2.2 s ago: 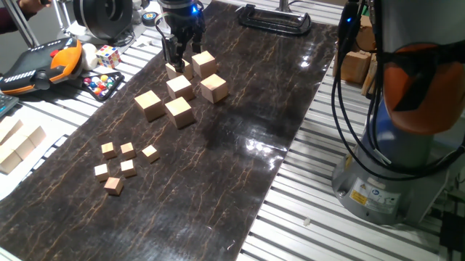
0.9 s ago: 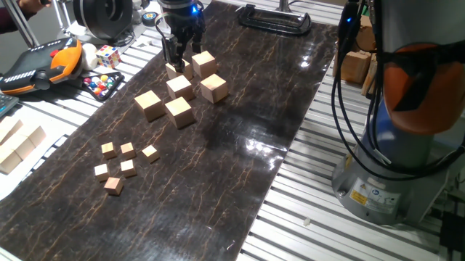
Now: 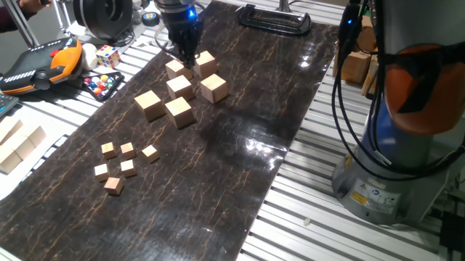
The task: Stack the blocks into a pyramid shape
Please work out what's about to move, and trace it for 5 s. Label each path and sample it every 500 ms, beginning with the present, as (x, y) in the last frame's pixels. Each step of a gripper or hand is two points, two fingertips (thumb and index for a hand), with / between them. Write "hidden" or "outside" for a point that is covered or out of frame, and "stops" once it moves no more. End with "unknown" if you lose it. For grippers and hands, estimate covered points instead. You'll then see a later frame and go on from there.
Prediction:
human hand: (45, 6)/(49, 1) (46, 8)/(51, 3) (47, 10)/(53, 5) (49, 10)/(54, 5) (50, 10)/(55, 4) (50, 10)/(56, 5) (47, 7)/(52, 2) (43, 4)/(48, 0) outside outside (29, 10)/(34, 2)

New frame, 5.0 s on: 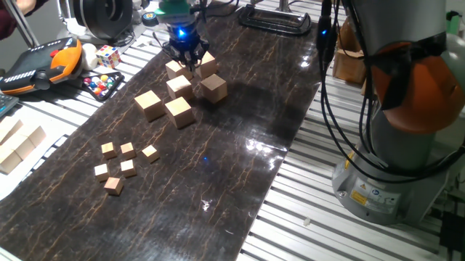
human hand: (29, 10)/(34, 2) (15, 15)/(13, 7) (12, 19)/(9, 10) (12, 18)/(8, 9) (11, 17)/(8, 8) (11, 16)/(7, 7) (11, 15)/(7, 7) (11, 14)/(7, 5) (16, 11)/(17, 3) (21, 10)/(25, 2) (18, 14)/(19, 6)
gripper: (190, 69)/(190, 69) (189, 70)/(189, 70) (189, 70)/(189, 70) (188, 70)/(189, 70) (189, 66)/(189, 66) (188, 63)/(189, 63) (180, 60)/(193, 65) (175, 57)/(192, 65) stops

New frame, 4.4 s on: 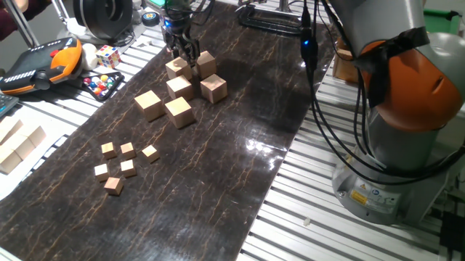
human hand: (22, 9)/(26, 1) (19, 13)/(20, 6) (16, 18)/(14, 10) stops
gripper: (176, 56)/(190, 66) (177, 57)/(190, 66) (175, 53)/(190, 65) (172, 54)/(186, 66) (170, 56)/(184, 68) (170, 59)/(184, 70) (171, 61)/(184, 72) (173, 65)/(183, 73) (175, 63)/(185, 71) (180, 64)/(190, 72) (182, 64)/(191, 72)

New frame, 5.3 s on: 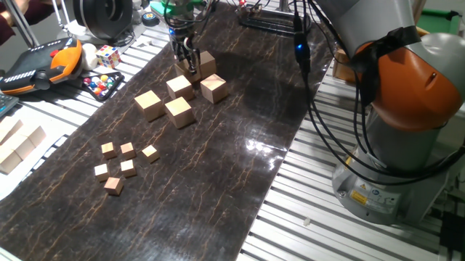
human hand: (16, 20)/(12, 12) (16, 20)/(12, 12) (16, 20)/(12, 12) (16, 20)/(12, 12) (16, 20)/(12, 12) (16, 20)/(12, 12) (16, 20)/(12, 12) (16, 19)/(12, 11) (25, 15)/(25, 7) (41, 9)/(45, 3) (48, 10)/(55, 3)
gripper: (182, 64)/(192, 73) (183, 65)/(193, 73) (184, 65)/(193, 73) (185, 65)/(194, 73) (185, 65)/(194, 73) (185, 65)/(194, 73) (184, 64)/(195, 74) (181, 59)/(195, 71) (177, 56)/(190, 68) (173, 64)/(183, 78) (173, 71)/(182, 86)

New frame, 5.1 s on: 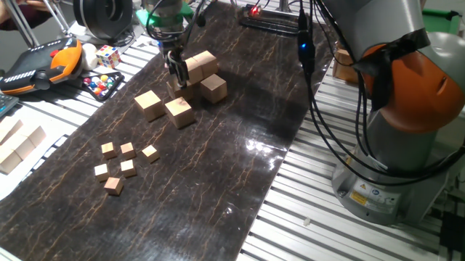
large wooden cube: (180, 89) (180, 89) (180, 89) (180, 88) (177, 85) (174, 82) stops
gripper: (173, 72)/(182, 87) (173, 77)/(183, 92) (175, 81)/(185, 95) (176, 84)/(184, 95) (172, 78)/(181, 88) (169, 76)/(178, 86) stops

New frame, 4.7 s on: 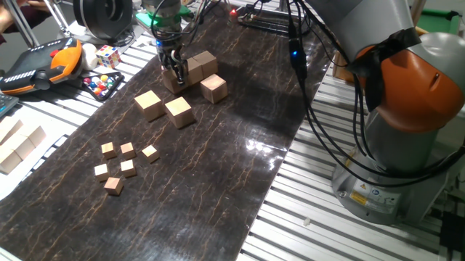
gripper: (170, 75)/(180, 84) (170, 75)/(180, 83) (170, 75)/(180, 84) (170, 75)/(180, 84) (170, 75)/(180, 84) (171, 75)/(180, 84) (171, 75)/(181, 84) (169, 72)/(182, 84) (169, 68)/(182, 80) (170, 61)/(184, 74) (174, 60)/(187, 73)

